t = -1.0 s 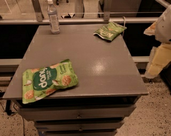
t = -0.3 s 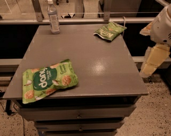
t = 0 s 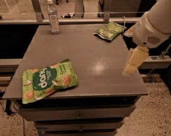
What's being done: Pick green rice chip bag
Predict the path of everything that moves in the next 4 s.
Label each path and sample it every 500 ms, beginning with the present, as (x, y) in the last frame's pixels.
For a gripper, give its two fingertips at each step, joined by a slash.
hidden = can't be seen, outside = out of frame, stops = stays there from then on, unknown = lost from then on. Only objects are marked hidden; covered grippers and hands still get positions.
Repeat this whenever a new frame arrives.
green Dang rice chip bag: (49, 81) (49, 81) (49, 81) (49, 81) (49, 81) (49, 81) (48, 82) (52, 73) (62, 56)
robot gripper with yellow fingers: (126, 74)/(125, 34) (101, 76)/(101, 40) (81, 79)/(82, 45) (69, 82)/(70, 47) (61, 89)/(59, 52) (58, 91)/(54, 62) (56, 87)/(53, 68) (60, 75)/(59, 62) (68, 58)/(68, 46)

